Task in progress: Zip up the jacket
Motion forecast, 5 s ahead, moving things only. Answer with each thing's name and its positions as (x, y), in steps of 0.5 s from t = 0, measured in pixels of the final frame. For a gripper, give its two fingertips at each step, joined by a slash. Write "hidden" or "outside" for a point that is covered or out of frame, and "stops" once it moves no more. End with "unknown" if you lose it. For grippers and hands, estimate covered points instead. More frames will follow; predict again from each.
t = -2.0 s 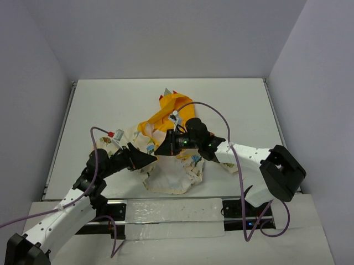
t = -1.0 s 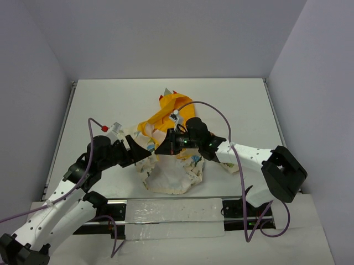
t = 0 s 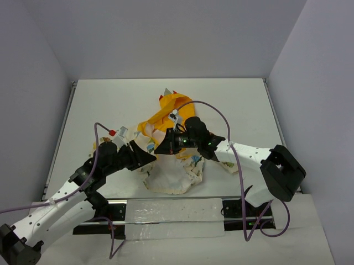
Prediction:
robot's right gripper: (155, 152)/(155, 152) (155, 152)/(155, 152) (157, 152)/(164, 149) (184, 153)/(191, 151) (185, 161)/(197, 159) (188, 155)/(197, 159) (186, 158)/(192, 164) (183, 158)/(188, 164) (186, 158)/(193, 165) (184, 158)/(191, 165) (182, 159)/(189, 166)

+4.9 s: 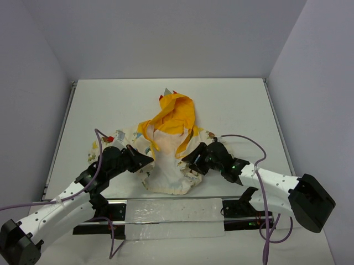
robot's left gripper: (152, 158)/(152, 158) (152, 158)/(152, 158) (152, 158)/(152, 158) (153, 159)/(153, 159) (152, 158)/(152, 158) (152, 158)/(152, 158) (152, 158)/(152, 158) (155, 153)/(155, 153) (153, 145)/(153, 145) (154, 149)/(154, 149) (158, 151)/(158, 151)
robot's right gripper: (182, 159)/(189, 166) (180, 160)/(186, 166) (180, 158)/(189, 165) (180, 160)/(190, 166) (177, 162)/(186, 168) (180, 165)/(181, 166) (183, 157)/(183, 157) (173, 156)/(173, 156) (173, 152)/(173, 152) (171, 155)/(171, 155) (170, 154)/(170, 154)

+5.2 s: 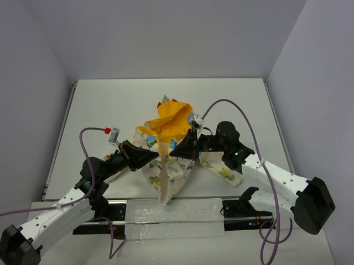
robot's right gripper: (169, 153)/(169, 153) (167, 150)/(167, 150) (167, 153)/(167, 153) (166, 152)/(166, 152) (165, 151)/(165, 151) (163, 151)/(163, 151) (163, 151)/(163, 151) (163, 151)/(163, 151) (163, 151)/(163, 151) stops

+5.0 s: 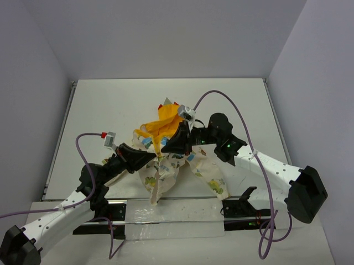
robot's left gripper: (155, 153)/(155, 153) (155, 156)/(155, 156) (156, 158)/(156, 158) (159, 159)/(159, 159) (159, 172)/(159, 172) stops
robot's right gripper: (161, 148)/(161, 148) (159, 147)/(159, 147) (159, 148)/(159, 148) (162, 147)/(162, 147) (174, 146)/(176, 142) (167, 175)/(168, 169) (163, 179)/(164, 172) (163, 181)/(163, 174) (162, 177)/(162, 175) (161, 176)/(162, 175) (162, 174)/(162, 174)

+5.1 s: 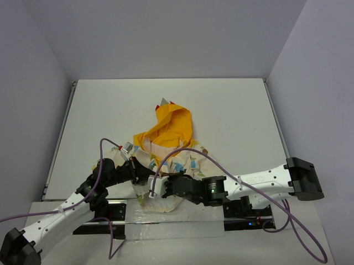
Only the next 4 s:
patterned jacket with yellow hood: (165, 160) (165, 160) (165, 160) (165, 160) (165, 160) (165, 155) (165, 145) (168, 129) (169, 120)
robot's left gripper: (159, 175)/(159, 175) (159, 175)/(159, 175) (158, 175)/(158, 175) (158, 176)/(158, 176) (158, 179)/(158, 179) (155, 179)/(155, 179) (150, 168)/(150, 168) (137, 131)/(137, 131) (121, 105)/(121, 105)
robot's right gripper: (161, 174)/(161, 174) (161, 173)/(161, 173) (160, 169)/(160, 169) (158, 161)/(158, 161) (157, 138)/(157, 138) (164, 108)/(164, 108) (162, 97)/(162, 97) (199, 78)/(199, 78) (205, 103)/(205, 103)

